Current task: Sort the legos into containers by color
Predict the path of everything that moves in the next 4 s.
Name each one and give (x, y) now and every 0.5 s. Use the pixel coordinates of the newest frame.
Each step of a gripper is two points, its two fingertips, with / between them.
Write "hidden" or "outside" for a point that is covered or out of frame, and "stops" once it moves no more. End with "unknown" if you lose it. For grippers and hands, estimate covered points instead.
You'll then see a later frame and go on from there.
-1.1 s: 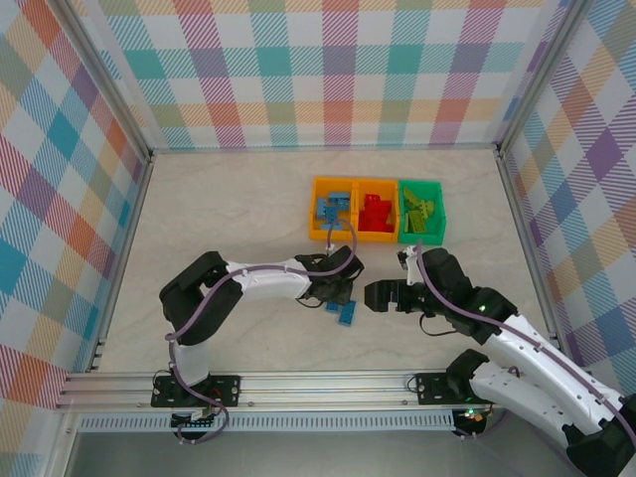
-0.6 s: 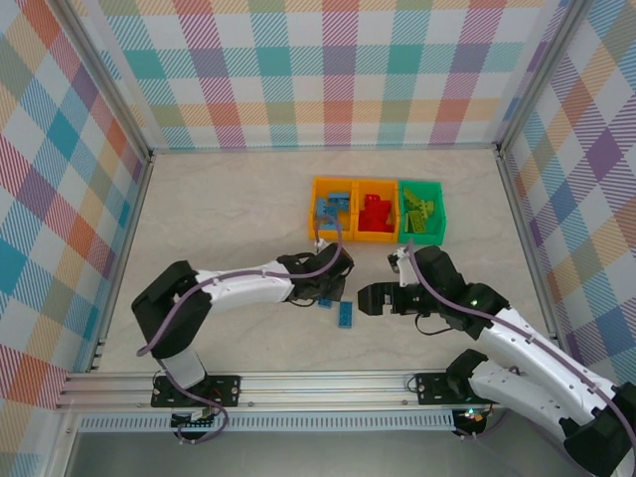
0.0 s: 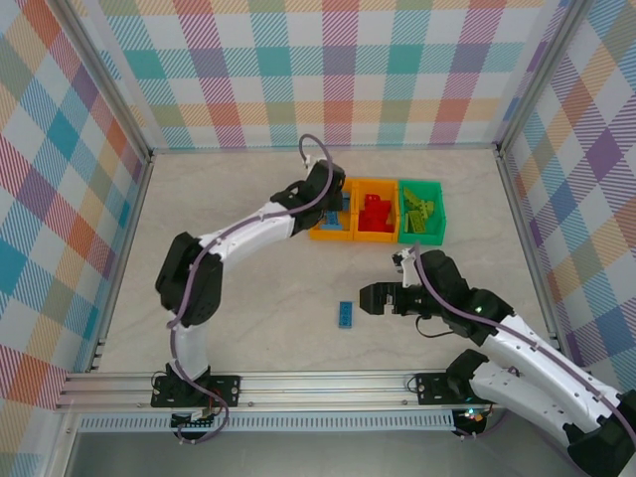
blue lego brick: (345, 314) (345, 314) (345, 314) hidden hidden hidden hidden (327, 212) (327, 212)
robot's left gripper: (322, 190)/(332, 189) (317, 194)/(338, 194) (284, 239)/(309, 257) (262, 276)/(286, 311) (272, 291)/(288, 330) (266, 288)/(284, 326) (254, 271)/(282, 300) (208, 248)/(247, 250) (199, 247)/(234, 244)
robot's right gripper: (359, 297)/(386, 295) (362, 300)/(390, 300) (331, 325)/(364, 320) (335, 316)/(350, 314) (334, 292)/(343, 292) (332, 208)/(340, 208) (318, 203)/(346, 201) (402, 227)/(439, 226) (426, 237)/(460, 241)

